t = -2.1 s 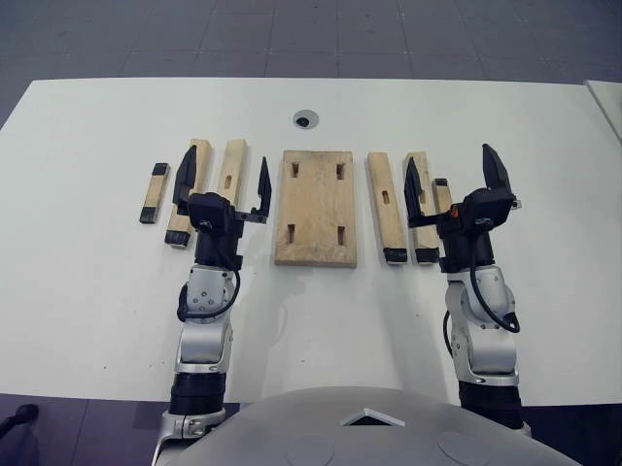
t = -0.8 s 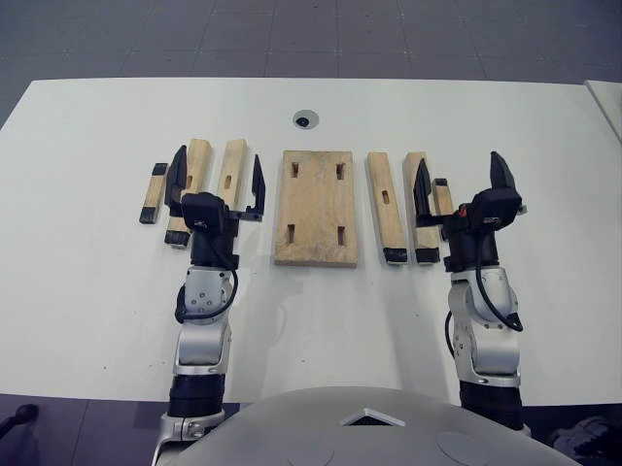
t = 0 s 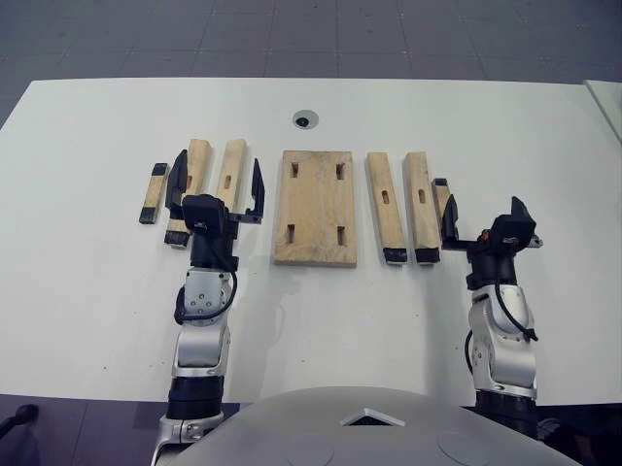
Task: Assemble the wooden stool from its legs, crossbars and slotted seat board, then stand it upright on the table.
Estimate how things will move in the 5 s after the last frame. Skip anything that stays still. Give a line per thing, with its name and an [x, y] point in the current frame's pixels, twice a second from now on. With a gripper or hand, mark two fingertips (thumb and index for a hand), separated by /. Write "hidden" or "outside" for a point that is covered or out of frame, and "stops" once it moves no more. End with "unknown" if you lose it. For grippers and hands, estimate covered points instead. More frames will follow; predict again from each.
short wooden crossbar with black ends: [445, 209] [445, 209] [442, 208] [425, 186] [364, 169] [316, 189] [306, 186] [295, 183] [272, 178] [231, 170] [189, 161]
left gripper: [185, 149]/[256, 157] [185, 150]/[255, 158] [184, 151]/[254, 159] [238, 162]/[271, 172] [312, 160]/[299, 175] [318, 157]/[303, 171] [298, 154]/[283, 163] [278, 150]/[264, 154] [250, 146]/[236, 145] [210, 138]/[195, 137] [171, 131]/[155, 128]
right gripper: [452, 194]/[513, 197] [442, 216]/[482, 218] [438, 227]/[465, 228] [425, 212]/[444, 209] [377, 203]/[393, 191] [343, 226]/[358, 207] [344, 228]/[360, 205] [345, 229]/[363, 202] [348, 232]/[369, 201] [355, 237]/[382, 201] [361, 242]/[395, 201]

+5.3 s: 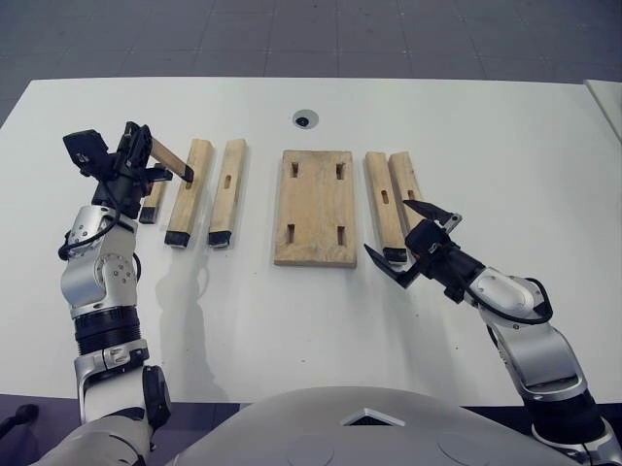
short wooden crossbar with black ends: [164, 156] [164, 163] [167, 163] [162, 159] [162, 159] [161, 160] [162, 160] [165, 160] [160, 146] [194, 118] [257, 87]
short wooden crossbar with black ends: [155, 193] [155, 193] [155, 193] [155, 193] [155, 193] [153, 194] [154, 193] [136, 205] [125, 213] stops
slotted wooden stool leg: [190, 192] [189, 193] [185, 194] [185, 194] [185, 194] [183, 195] [184, 194] [186, 194] [188, 180] [237, 156] [319, 132]
left gripper: [147, 126]/[131, 123] [148, 133]/[132, 129] [157, 135]/[143, 130] [99, 16]/[63, 17] [172, 76]/[122, 77] [145, 2]/[70, 0] [178, 155]/[115, 155] [193, 218]/[147, 217] [194, 207]/[159, 208] [226, 198]/[197, 195] [280, 196]/[255, 186]
right gripper: [364, 245]/[402, 201] [364, 245]/[402, 202] [364, 246]/[402, 202] [360, 248]/[398, 205] [359, 247]/[397, 205] [359, 249]/[397, 209] [361, 255]/[399, 216] [362, 256]/[400, 217] [361, 240]/[403, 207] [350, 207]/[383, 184] [332, 168]/[345, 156]

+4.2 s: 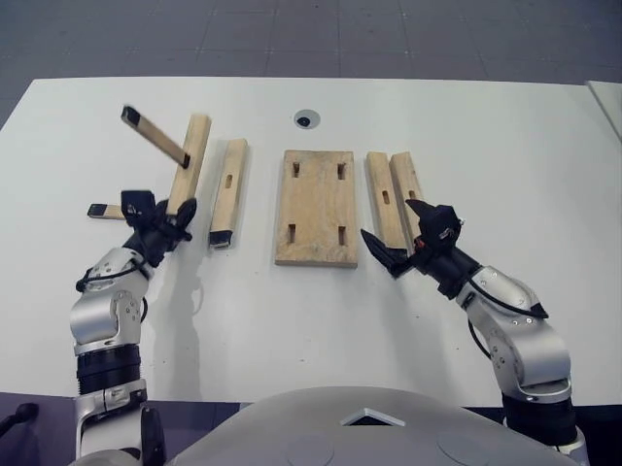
short wooden crossbar with black ends: [156, 137] [219, 106] [282, 74] [299, 70] [321, 59] [371, 92] [385, 86] [354, 108] [347, 122] [341, 136] [346, 145]
slotted wooden stool leg: [189, 171] [270, 147] [351, 122] [374, 124] [390, 118] [426, 139] [437, 125] [402, 132] [397, 144] [391, 155] [390, 165]
slotted wooden seat board: [316, 208] [316, 208] [316, 208] [316, 208] [316, 208] [316, 208] [310, 211] [295, 227] [294, 234] [294, 242] [294, 244]
left gripper: [193, 199]/[161, 201] [248, 197]/[220, 192] [302, 196]/[279, 182] [311, 203]/[291, 185] [291, 179]/[278, 162] [291, 214]/[244, 186] [283, 237]/[239, 197] [262, 247]/[239, 198] [259, 246]/[238, 197] stops
right gripper: [361, 230]/[405, 201] [343, 191]/[368, 173] [325, 152]/[330, 144] [327, 156]/[327, 147] [345, 146]/[344, 137] [382, 164]/[387, 155] [390, 153]/[400, 143] [365, 162]/[380, 143] [361, 174]/[376, 153] [357, 185]/[371, 164] [359, 192]/[374, 172]

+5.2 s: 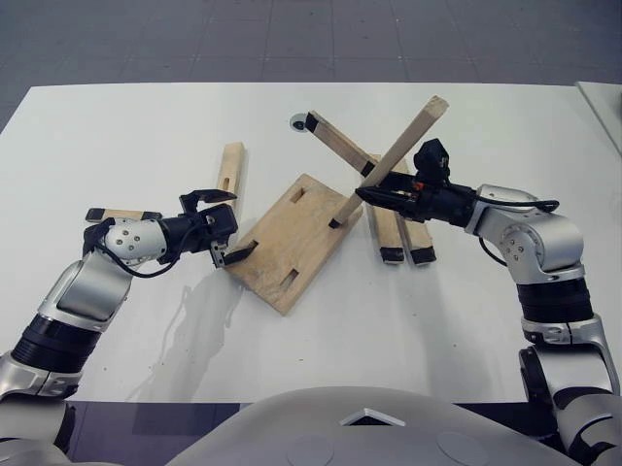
short wooden crossbar with black ends: [343, 145] [320, 155] [327, 151] [328, 150] [337, 156] [344, 160] [344, 160] [340, 136] [334, 118] stops
slotted wooden stool leg: [387, 163] [363, 168] [369, 164] [372, 163] [379, 173] [385, 181] [385, 181] [382, 149] [379, 124] stops
slotted wooden stool leg: [410, 208] [406, 212] [411, 213] [412, 212] [413, 211] [413, 210] [413, 211] [413, 210] [412, 208] [411, 204] [434, 165]
slotted wooden seat board: [294, 244] [294, 244] [297, 242] [298, 241] [300, 243] [301, 245] [301, 244] [307, 225] [311, 213] stops
left gripper: [258, 244]/[237, 197] [259, 247]/[238, 202] [262, 245]/[240, 200] [264, 243]/[241, 198] [264, 241]/[240, 195] [263, 239]/[240, 193] [264, 237]/[240, 192] [274, 226]/[228, 192] [282, 221]/[217, 197] [284, 214]/[215, 194] [263, 203]/[203, 171]
right gripper: [356, 191]/[370, 171] [338, 195]/[354, 177] [344, 192]/[361, 175] [354, 202]/[373, 174] outside outside outside outside [411, 215]/[457, 209] [408, 235]/[436, 231] [426, 202]/[454, 208]

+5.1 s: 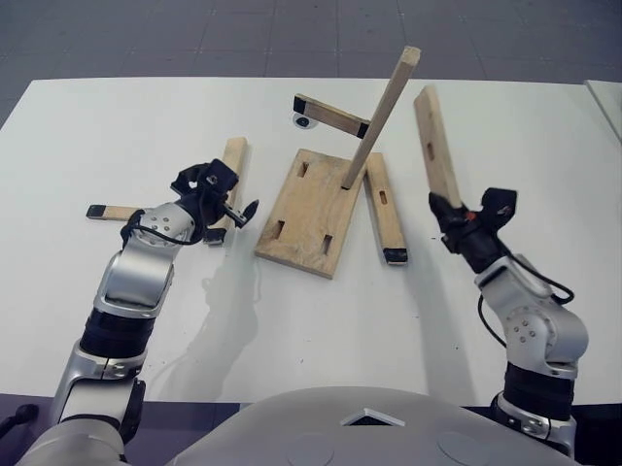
slotted wooden stool leg: [379, 120] [382, 115] [379, 108] stops
slotted wooden stool leg: [439, 155] [492, 29] [422, 46] [384, 60] [364, 83] [348, 98] [342, 107] [286, 78] [259, 87] [261, 118] [268, 127]
slotted wooden stool leg: [386, 208] [386, 208] [399, 203] [404, 201] [404, 201] hidden hidden [404, 201] stops
slotted wooden seat board: [313, 213] [323, 213] [347, 216] [357, 217] stops
left gripper: [258, 201]/[199, 167] [279, 235]/[250, 191] [303, 213]/[275, 169] [311, 169]/[306, 139] [320, 127]/[326, 98] [345, 114]/[373, 76] [355, 110]/[380, 79] [300, 71]/[308, 52] [278, 83]/[271, 72] [286, 121]/[270, 112] [292, 129]/[275, 121]
right gripper: [431, 193]/[459, 202] [469, 55]/[475, 83] [430, 113]/[425, 125] [413, 155]/[397, 159] [406, 183]/[383, 186] [394, 196]/[371, 199] [391, 205]/[367, 207] [398, 194]/[370, 200] [394, 195]/[373, 199] [384, 206]/[373, 206] [380, 214]/[369, 213]

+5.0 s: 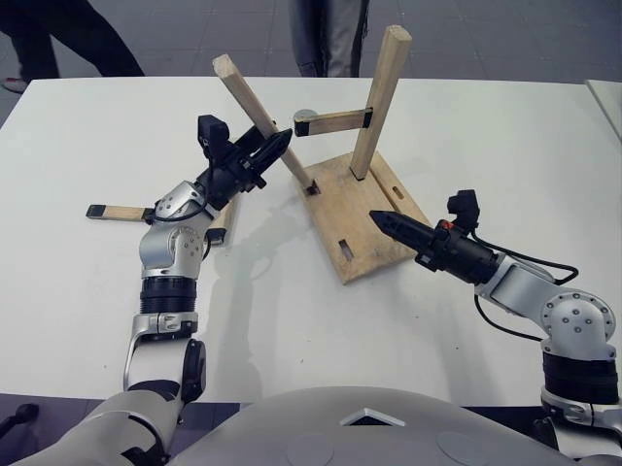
short wooden crossbar with black ends: [333, 122] [334, 123] [336, 123] [348, 129] [350, 130] [358, 142] [360, 141] [358, 136] stops
slotted wooden stool leg: [378, 106] [379, 106] [382, 107] [396, 115] [398, 116] [406, 122] [410, 123] [406, 118] stops
slotted wooden stool leg: [268, 127] [279, 131] [286, 124] [296, 128] [303, 126] [309, 133] [312, 133] [309, 130] stops
slotted wooden seat board: [357, 217] [359, 218] [359, 218] [363, 225] [363, 226] [363, 228] [364, 227] stops
left gripper: [292, 129]/[275, 121] [304, 139]/[288, 127] [309, 132]/[292, 120] [320, 138]/[309, 121] [325, 139]/[316, 124] [329, 150]/[323, 132] [332, 149]/[325, 132] [328, 144]/[316, 127] [292, 139]/[256, 123] [186, 168]/[114, 163] [193, 166]/[127, 162]
right gripper: [380, 214]/[369, 213] [377, 218]/[366, 217] [374, 224]/[363, 223] [376, 153]/[355, 166] [354, 83]/[324, 108] [335, 115]/[324, 122] [351, 111]/[339, 116] [423, 18]/[411, 18] [460, 104]/[452, 105] [459, 154]/[451, 155] [456, 155]/[448, 156]
human hand: outside [378, 26]/[379, 39] [354, 12]/[355, 24] [344, 11]/[346, 23] [351, 10]/[352, 22] [374, 22]/[374, 34] [392, 29]/[392, 42] [317, 13]/[321, 25] [182, 0]/[191, 6] outside outside

